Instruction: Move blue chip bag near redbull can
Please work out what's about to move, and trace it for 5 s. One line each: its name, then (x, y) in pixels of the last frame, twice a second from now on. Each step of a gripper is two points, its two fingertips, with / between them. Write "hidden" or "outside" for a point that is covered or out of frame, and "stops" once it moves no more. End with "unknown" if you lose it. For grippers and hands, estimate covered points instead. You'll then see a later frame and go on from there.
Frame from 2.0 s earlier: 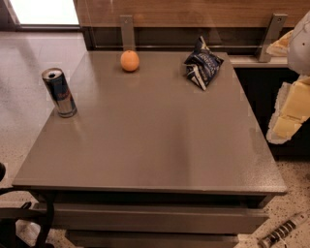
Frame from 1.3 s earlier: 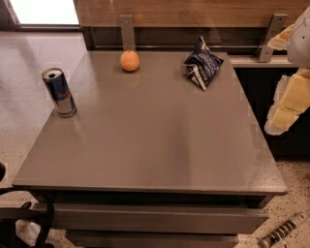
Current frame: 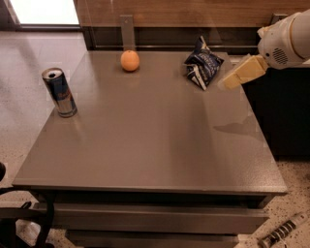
blue chip bag: (203, 64) (203, 64) (203, 64) (203, 64) (203, 64) (202, 65) (199, 66) (197, 66) (196, 66) (195, 65) (198, 63)
robot gripper: (220, 86)/(258, 32) (213, 78)/(255, 30) (206, 70)/(251, 27) (197, 70)/(236, 35) (188, 69)/(221, 43) (181, 70)/(208, 50) (178, 72)/(200, 53) (181, 68)/(193, 56) (183, 66)/(190, 58) (184, 66)/(190, 58) (188, 62)/(194, 55)

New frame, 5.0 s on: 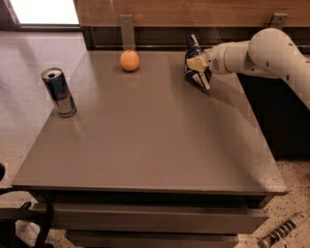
blue chip bag: (198, 63) (204, 55) (203, 50) (183, 50) (163, 54) (160, 55) (156, 59) (141, 71) (124, 82) (111, 88) (109, 91)
robot gripper: (188, 62)/(194, 55) (194, 54)/(201, 45) (193, 49)/(201, 38) (173, 51)/(182, 36) (155, 57)/(162, 38) (152, 58)/(159, 40) (148, 62)/(155, 43) (132, 74)/(140, 55) (112, 86)/(121, 66) (100, 92)/(109, 73) (97, 95)/(107, 75)

